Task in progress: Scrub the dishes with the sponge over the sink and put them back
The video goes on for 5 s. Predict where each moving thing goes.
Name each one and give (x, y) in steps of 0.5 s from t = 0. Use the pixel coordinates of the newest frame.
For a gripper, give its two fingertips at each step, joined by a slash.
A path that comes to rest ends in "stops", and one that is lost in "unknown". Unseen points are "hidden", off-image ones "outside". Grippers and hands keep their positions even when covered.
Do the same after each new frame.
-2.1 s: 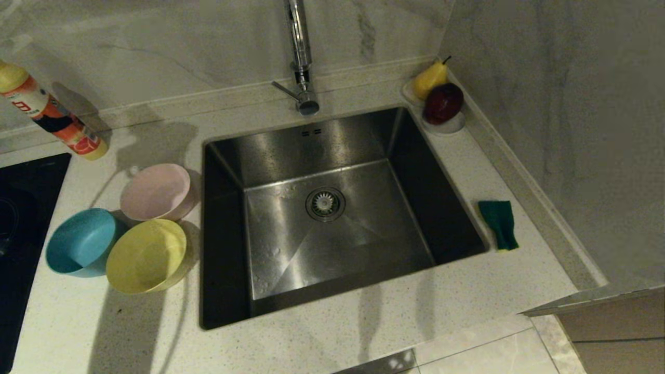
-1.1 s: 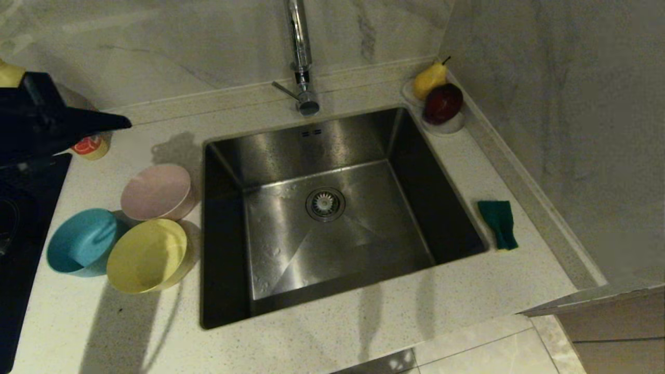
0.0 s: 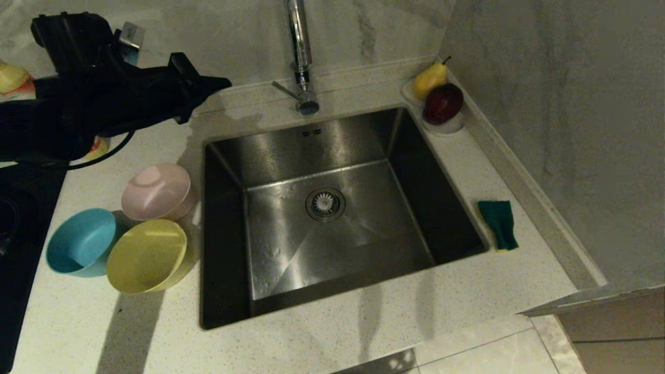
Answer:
robot's left gripper: (227, 84)/(227, 83) (244, 74)/(244, 74) (261, 75)/(261, 75) (265, 80)/(266, 80) (271, 79)/(271, 79) (274, 84)/(275, 84) (279, 93)/(280, 93) (275, 92)/(275, 91) (244, 57)/(245, 57) (156, 31)/(156, 31) outside

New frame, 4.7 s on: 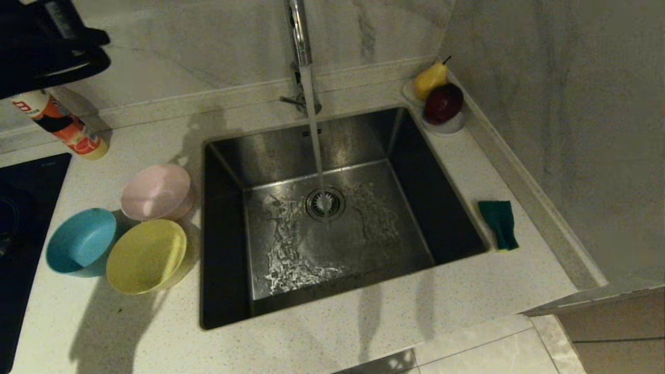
robot's left gripper: (103, 38)/(104, 38) outside outside outside outside outside stops

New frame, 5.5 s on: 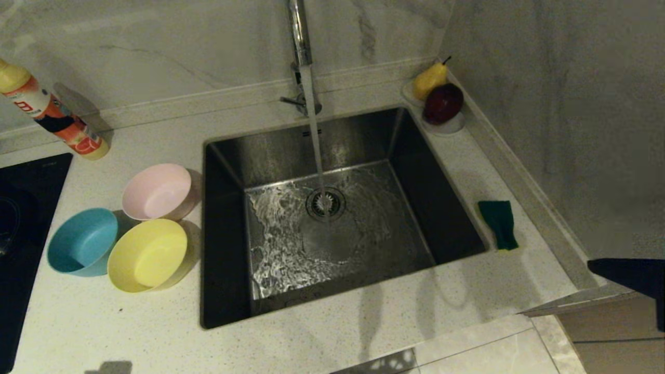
robot's right gripper: (591, 267)/(596, 265) (529, 269)/(562, 258) (506, 268)/(549, 256) (492, 263)/(540, 250) (488, 260)/(538, 247) (485, 250)/(535, 238) (481, 249)/(530, 237) (494, 241)/(515, 236) (504, 240)/(506, 239) (509, 228)/(511, 227) (495, 243)/(496, 243)

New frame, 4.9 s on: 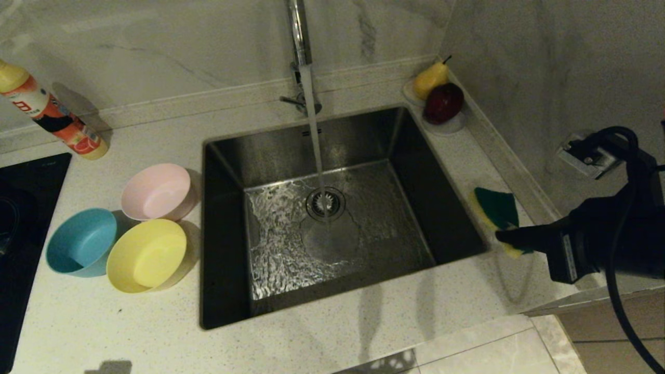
green and yellow sponge: (501, 221) (483, 229) (480, 231) (479, 236) (478, 242) (471, 243) (465, 244) (463, 247) stops
robot's left gripper: outside outside outside outside outside outside outside/(37, 173) outside/(55, 209) (6, 260)/(71, 225) (12, 277)/(75, 239) outside/(62, 242)
robot's right gripper: (501, 239)/(502, 238) (483, 250)/(484, 249) (478, 251)/(479, 251) (477, 256)/(479, 255) (482, 261)/(483, 261) (471, 259)/(473, 258) (466, 266)/(467, 265) stops

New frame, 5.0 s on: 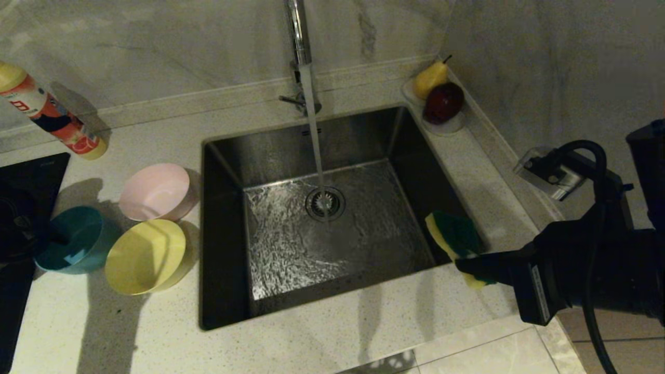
blue bowl: (75, 240) (64, 239) (60, 237) (53, 225) (23, 180) (38, 107) (147, 87) (239, 129) (299, 157) stops
robot's left gripper: outside/(62, 242) (0, 289)/(63, 249) (28, 272)/(51, 256) (34, 257)/(36, 256) outside outside (148, 111)/(150, 110) (249, 152)/(251, 151) (278, 169)/(279, 168) stops

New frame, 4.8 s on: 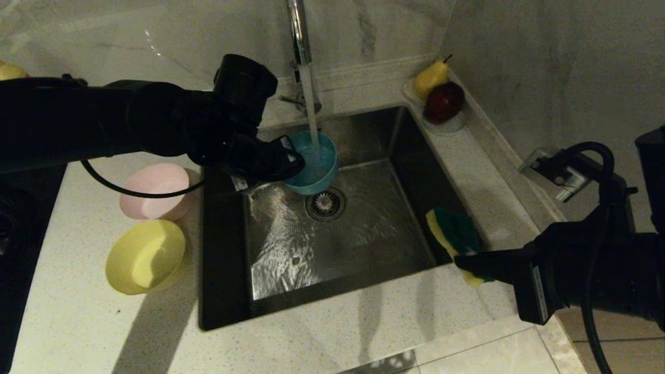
green and yellow sponge: (458, 245) (462, 243) (462, 248) (457, 257) (446, 259) (443, 261) (441, 263) (432, 256) (419, 245) (389, 243) (339, 246)
blue bowl: (306, 162) (293, 149) (262, 131) (222, 93) (173, 46) (129, 18) (115, 33) (158, 122) (230, 195) (273, 192) (303, 179)
robot's left gripper: (283, 174)/(284, 173) (273, 165)/(274, 164) (238, 140)/(239, 139) (190, 89)/(192, 89) (149, 39)/(151, 38) (92, 1)/(94, 0) outside (147, 124)/(149, 124) (204, 192)/(205, 193) (258, 186)/(260, 186) (274, 166)/(275, 166)
robot's right gripper: (460, 264)/(461, 264) (463, 261)/(464, 261) (464, 269)/(465, 269) (460, 274)/(461, 273) (447, 275)/(448, 275) (446, 278)/(447, 278) (445, 285)/(446, 284) (434, 271)/(435, 271) (419, 260)/(420, 260) (389, 258)/(390, 258) (333, 262)/(334, 262)

